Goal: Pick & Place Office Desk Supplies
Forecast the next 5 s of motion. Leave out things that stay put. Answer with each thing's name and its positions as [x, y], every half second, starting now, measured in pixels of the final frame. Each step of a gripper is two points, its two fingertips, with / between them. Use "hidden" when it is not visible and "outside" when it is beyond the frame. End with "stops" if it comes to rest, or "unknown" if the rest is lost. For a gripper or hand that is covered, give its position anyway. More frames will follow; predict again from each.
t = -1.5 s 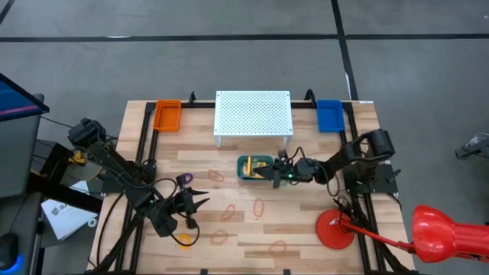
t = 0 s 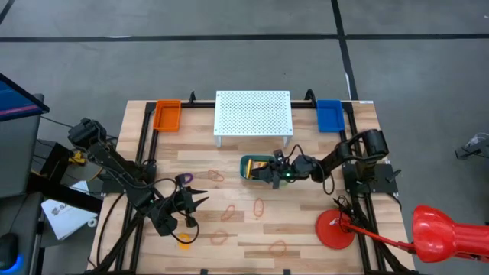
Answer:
yellow supply box: [249, 169] [254, 168] [259, 166] [258, 168] stops
blue ring: hidden hidden hidden hidden hidden [301, 168] [301, 168] hidden hidden hidden [318, 152]
robot's right gripper: [250, 172]/[250, 170] [250, 174]/[250, 173] [259, 168]/[260, 165] [260, 166]/[262, 163] [263, 171]/[266, 168] [281, 177]/[285, 173] [305, 170]/[309, 167] [304, 168]/[310, 164] [302, 168]/[307, 166] [305, 178]/[305, 178] [324, 147]/[324, 147]

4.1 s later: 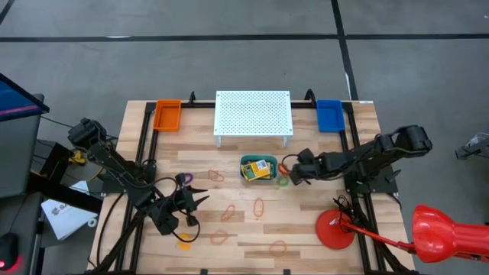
blue ring: hidden hidden [318, 152] hidden hidden hidden hidden hidden [329, 114] stops
robot's right gripper: [303, 168]/[306, 167] [306, 177]/[307, 177] [328, 139]/[328, 139] [331, 115]/[331, 115] [333, 111]/[333, 111] [334, 113]/[335, 112] [331, 110]/[338, 106] [328, 112]/[336, 108] [312, 145]/[320, 140] [299, 168]/[307, 164] [286, 171]/[294, 167]

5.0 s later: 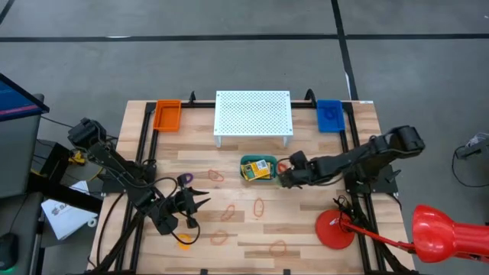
red ring: [283, 169] [283, 169] [283, 169] [292, 170] [303, 173] hidden hidden hidden hidden hidden hidden
robot's right gripper: [286, 171]/[294, 167] [286, 169]/[291, 167] [288, 170]/[292, 168] [295, 171]/[296, 171] [313, 164]/[313, 164] [328, 136]/[328, 136] [333, 116]/[333, 116] [333, 115]/[333, 115] [329, 113]/[333, 112] [323, 116]/[330, 113] [305, 145]/[310, 142]

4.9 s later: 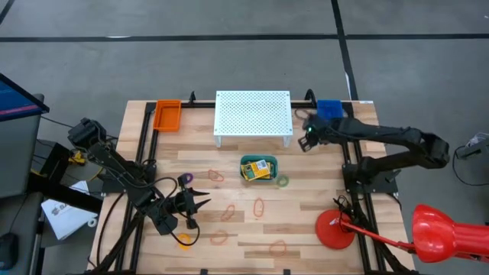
robot's right gripper: [309, 137]/[314, 134] [297, 167]/[301, 163] [287, 179]/[292, 175] [282, 181]/[287, 176] [283, 177]/[287, 173] [285, 178]/[285, 177] [297, 175]/[297, 175] [326, 143]/[326, 143] [328, 117]/[328, 117] [333, 110]/[333, 110] [333, 111]/[336, 109]

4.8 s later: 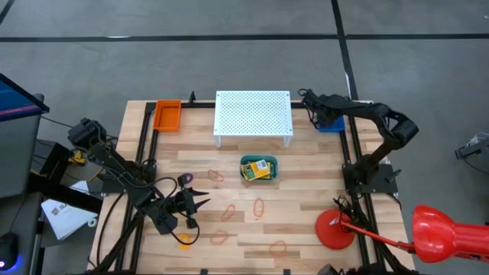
purple ring: [187, 178] hidden hidden hidden hidden hidden hidden [220, 182] [226, 181] [237, 181] [243, 180]
robot's left gripper: [209, 194]/[210, 199] [209, 194]/[210, 199] [197, 174]/[200, 178] [192, 153]/[196, 159] [180, 166]/[184, 173] [181, 168]/[185, 176] [186, 174]/[187, 176] [209, 178]/[209, 178] [236, 170]/[236, 170] [242, 170]/[242, 170] [247, 177]/[247, 178]
robot's right gripper: [335, 112]/[336, 112] [328, 112]/[335, 108] [322, 119]/[330, 114] [310, 130]/[317, 124] [306, 135]/[313, 128] [306, 138]/[313, 132] [303, 141]/[310, 135] [299, 149]/[306, 142] [284, 160]/[288, 151] [280, 183]/[280, 170] [266, 196]/[264, 184]

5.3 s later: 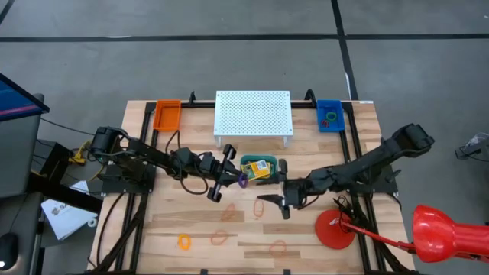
robot's right gripper: [257, 198]/[256, 187] [241, 192]/[242, 183] [242, 183]/[245, 177] [241, 183]/[243, 178] [240, 187]/[243, 183] [237, 188]/[239, 183] [236, 186]/[238, 181] [237, 178]/[239, 174] [240, 174]/[240, 174] [243, 185]/[243, 184] [249, 195]/[251, 191]

